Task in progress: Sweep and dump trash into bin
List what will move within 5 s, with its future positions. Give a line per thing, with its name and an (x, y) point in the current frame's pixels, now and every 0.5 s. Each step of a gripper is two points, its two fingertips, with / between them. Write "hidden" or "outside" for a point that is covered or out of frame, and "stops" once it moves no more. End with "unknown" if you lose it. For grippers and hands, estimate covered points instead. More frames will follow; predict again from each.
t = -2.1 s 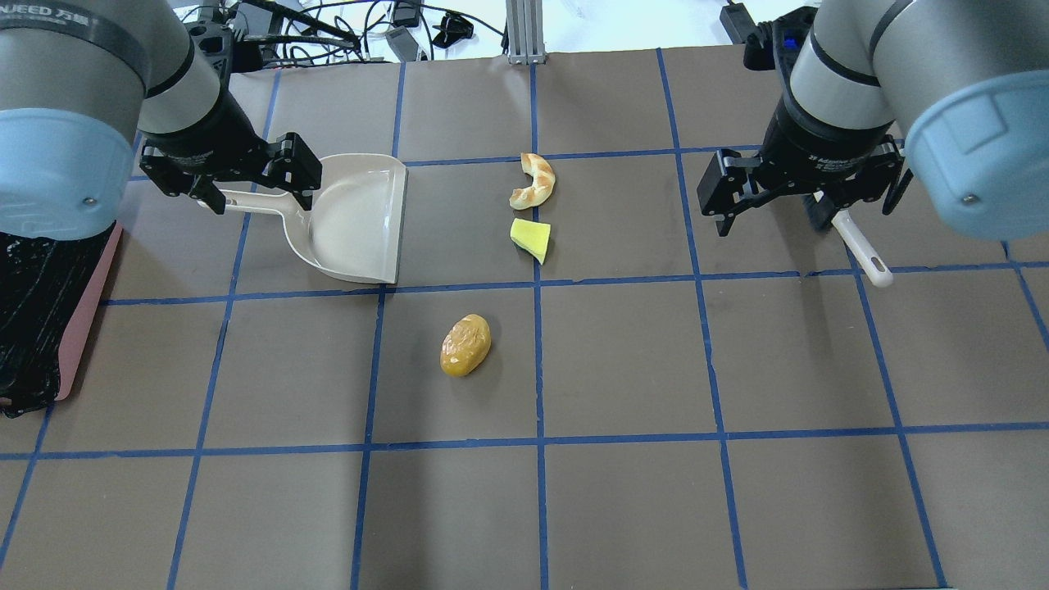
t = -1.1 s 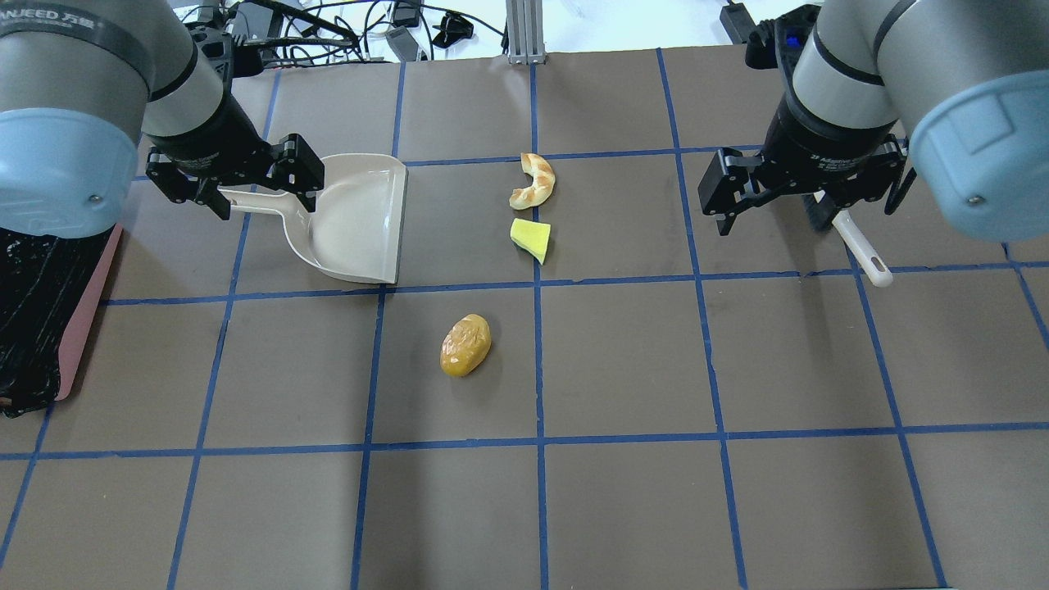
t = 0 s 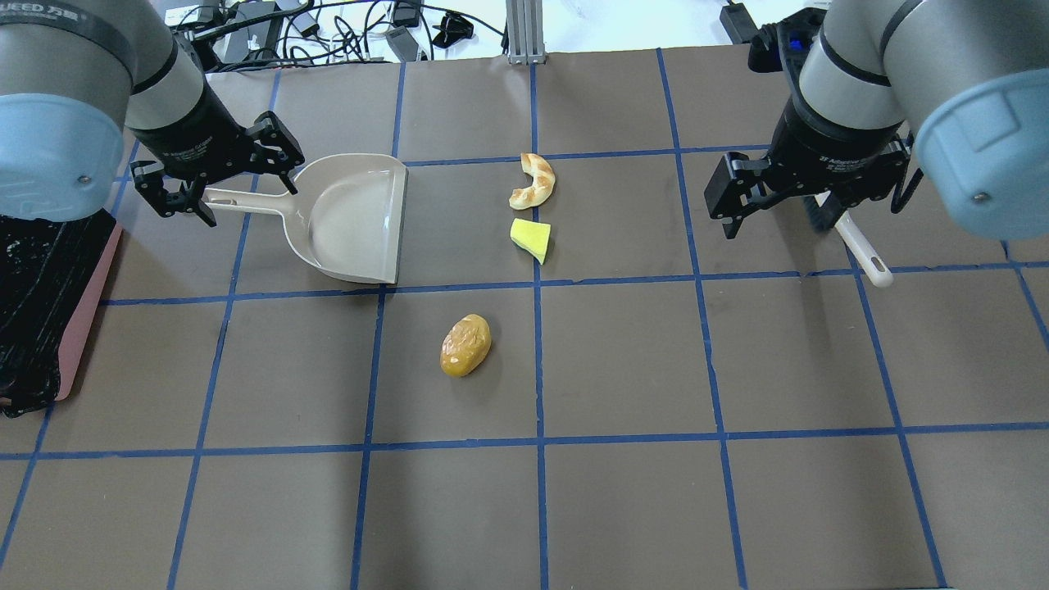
robot's left gripper: (220, 221)/(293, 192) (223, 206)/(287, 164) (194, 173)/(246, 121) (197, 214)/(231, 157) (203, 203)/(222, 151) (222, 189)/(231, 143) (206, 209)/(221, 165) (214, 207)/(227, 162) (225, 219)/(238, 173) (231, 233)/(242, 195) (237, 222)/(242, 205)
robot's right gripper: (730, 231)/(819, 222) (756, 226)/(839, 217) (796, 212)/(868, 203) (804, 217)/(868, 206) (825, 235)/(883, 222) (830, 257)/(883, 243) (830, 258)/(880, 244) (837, 261)/(870, 252) (839, 267)/(864, 261) (843, 266)/(860, 262) (847, 256)/(864, 253)

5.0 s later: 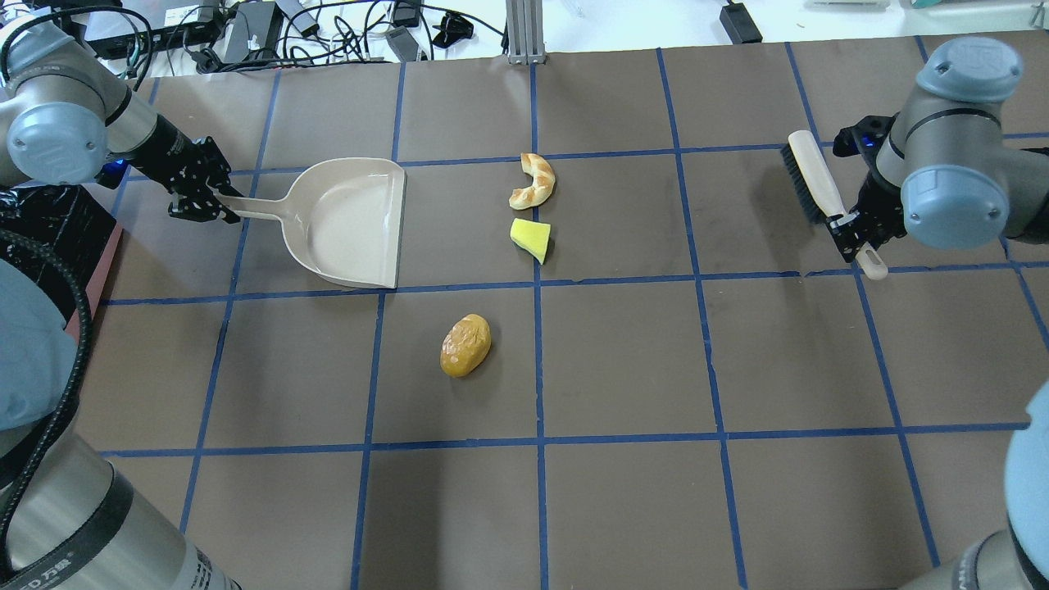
beige dustpan: (331, 220) (336, 201) (353, 181) (387, 174) (424, 173) (441, 184) (451, 189) (453, 190) (456, 193) stops
white hand brush with black bristles: (828, 197) (806, 173) (759, 157) (709, 170) (672, 170) (629, 190) (597, 210) (562, 228) (525, 228) (516, 225) (516, 224)
toy croissant: (534, 182) (534, 182) (534, 182) (534, 182) (534, 182) (534, 182) (534, 182) (534, 182) hidden hidden (488, 177)
yellow sponge piece: (531, 239) (531, 239) (531, 239) (531, 239) (531, 239) (531, 239) (533, 239) (528, 234) (473, 172) (462, 180) (452, 186)
robot's left gripper: (237, 222)/(242, 206) (239, 207)/(242, 190) (255, 182)/(258, 166) (289, 172)/(292, 156) (329, 170)/(330, 154) (347, 183)/(349, 168) (357, 187)/(359, 171) (356, 187)/(358, 172) (358, 190)/(360, 175) (364, 196)/(366, 181) (369, 196)/(372, 181)
robot's right gripper: (846, 258)/(863, 254) (836, 232)/(854, 228) (776, 219)/(795, 213) (710, 232)/(728, 231) (664, 228)/(682, 229) (621, 249)/(639, 249) (592, 269)/(610, 269) (553, 291)/(570, 291) (516, 287)/(533, 287) (503, 284)/(520, 285) (501, 283)/(518, 285)

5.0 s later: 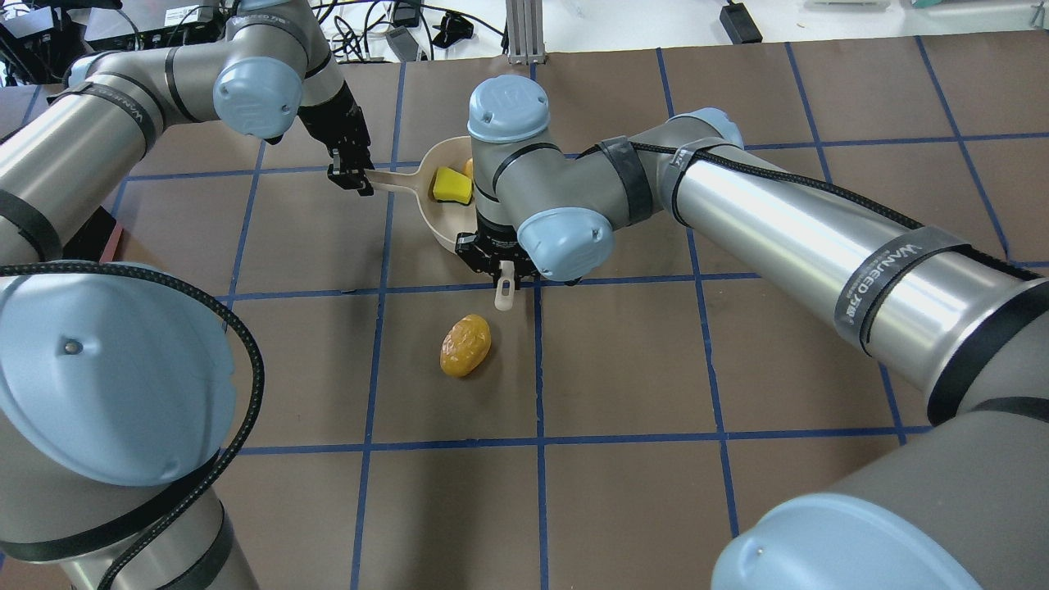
beige dustpan: (464, 195) (459, 184) (455, 173) (420, 172) (381, 206) (351, 253) (342, 285) (341, 309) (363, 326) (390, 349) (398, 350)
white hand brush with black bristles: (515, 225) (549, 205) (584, 185) (603, 199) (612, 259) (582, 304) (562, 324) (549, 338) (528, 356) (492, 357) (472, 363)
toy croissant: (488, 177) (486, 164) (484, 152) (452, 149) (420, 180) (393, 226) (382, 257) (379, 281) (392, 292) hidden hidden
yellow sponge piece: (452, 187) (448, 177) (444, 168) (408, 166) (372, 195) (344, 239) (335, 271) (333, 296) (353, 312) (380, 331) (387, 334)
robot's left gripper: (369, 196)/(371, 180) (387, 198)/(389, 182) (370, 188)/(372, 172) (322, 188)/(324, 172) (273, 212)/(278, 194) (245, 263)/(251, 243) (224, 290)/(229, 269) (237, 323)/(241, 302) (255, 335)/(258, 314) (284, 356)/(288, 335) (294, 359)/(298, 338)
robot's right gripper: (500, 284)/(517, 285) (535, 257)/(552, 257) (583, 238)/(601, 237) (600, 262)/(619, 261) (613, 321)/(633, 320) (578, 360)/(598, 360) (547, 385)/(567, 386) (542, 389)/(562, 390) (516, 410)/(536, 412) (476, 421)/(495, 424) (454, 428)/(473, 431)

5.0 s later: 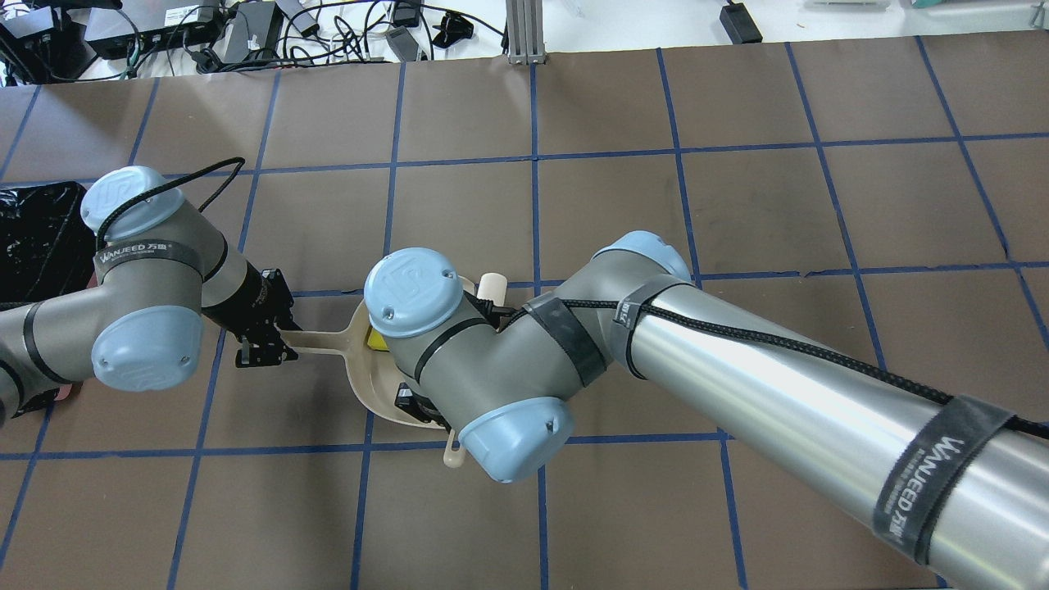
beige dustpan: (398, 351) (403, 328) (420, 311) (402, 287) (383, 263) (307, 237) (221, 211) (135, 185) (51, 168) (8, 177) (3, 195)
white hand brush with black bristles: (474, 364) (444, 346) (466, 318) (543, 273) (620, 228) (685, 204) (748, 184) (811, 164) (823, 171) (826, 186) (827, 194)
toy croissant: hidden hidden hidden hidden (400, 239) (330, 219) (248, 194) (165, 170) (84, 151) (26, 158) (0, 175)
yellow sponge piece: (387, 334) hidden hidden hidden (364, 247) (293, 225) (210, 199) (127, 172) (45, 154) (5, 149) hidden
golden toy potato: hidden hidden hidden hidden (370, 285) (295, 263) (207, 237) (119, 212) (42, 196) (11, 208) (0, 231)
robot's left gripper: (294, 359)/(298, 338) (309, 340)/(312, 319) (326, 327)/(329, 306) (325, 320)/(329, 300) (285, 286)/(289, 266) (211, 258)/(215, 238) (107, 219)/(114, 199) (11, 201)/(19, 181) outside outside outside
robot's right gripper: (456, 429)/(475, 431) (415, 411)/(434, 414) (442, 385)/(462, 388) (507, 349)/(528, 351) (609, 304)/(631, 304) (723, 254)/(745, 253) (797, 221)/(817, 219) (832, 219)/(851, 217) (836, 227)/(854, 225) (837, 246)/(855, 244) (839, 251)/(857, 249)

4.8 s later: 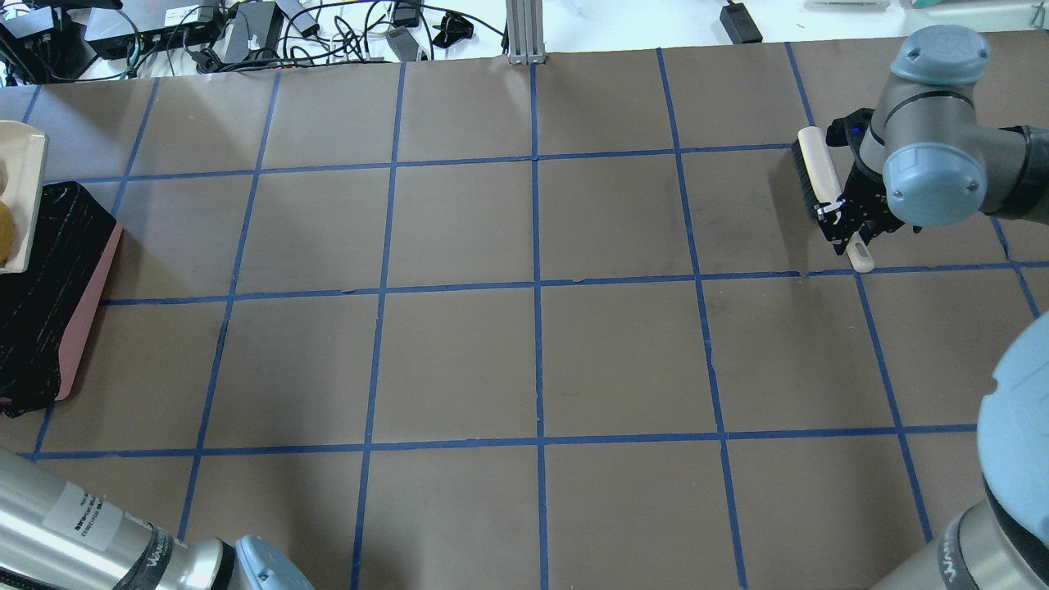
yellow sponge piece: hidden hidden hidden hidden (3, 318) hidden hidden hidden hidden (2, 252) (4, 258)
robot's right gripper: (839, 250)/(857, 248) (839, 257)/(857, 255) (840, 266)/(858, 263) (843, 264)/(861, 261) (843, 263)/(861, 261) (842, 264)/(860, 261) (842, 263)/(860, 261) (840, 261)/(862, 258) (834, 258)/(869, 253) (836, 216)/(901, 208) (816, 183)/(890, 172)

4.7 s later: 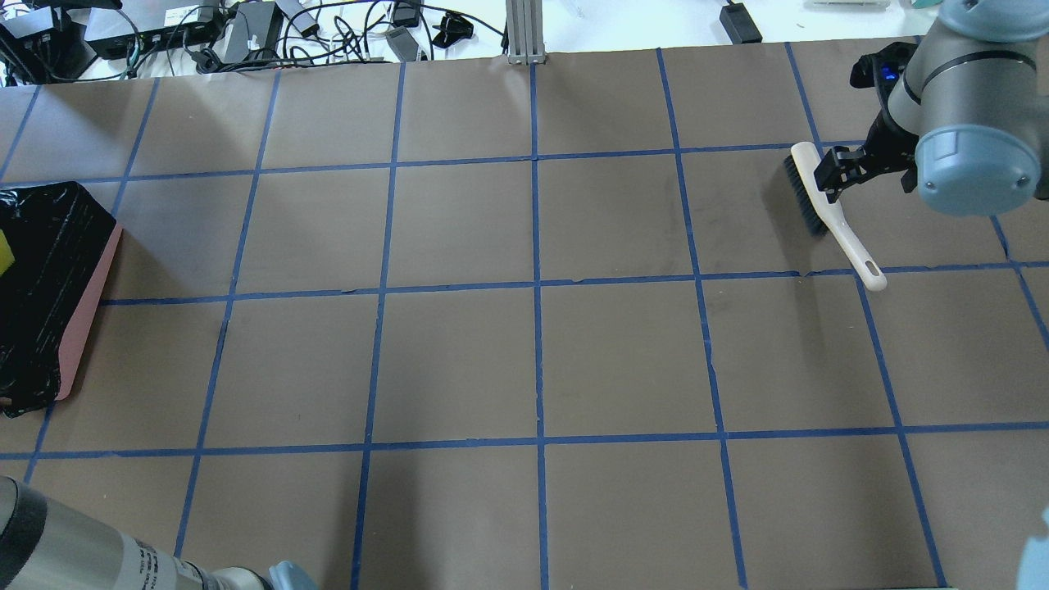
beige dustpan: hidden hidden (6, 163) (58, 145) (180, 142) (252, 135) (288, 166) (324, 197) (336, 210) stops
yellow sponge piece: (2, 252) (6, 263) (10, 272) (10, 272) (10, 272) (10, 272) hidden hidden hidden (10, 272) (10, 272)
robot's left gripper: outside outside outside outside (54, 133)/(61, 113) (145, 142)/(148, 124) (202, 171)/(206, 155) (226, 198)/(231, 182) (236, 205)/(240, 188) stops
robot's right gripper: (832, 198)/(902, 188) (807, 170)/(883, 158) (801, 147)/(887, 138) (738, 160)/(821, 154) (730, 165)/(813, 160) (731, 174)/(813, 169) stops

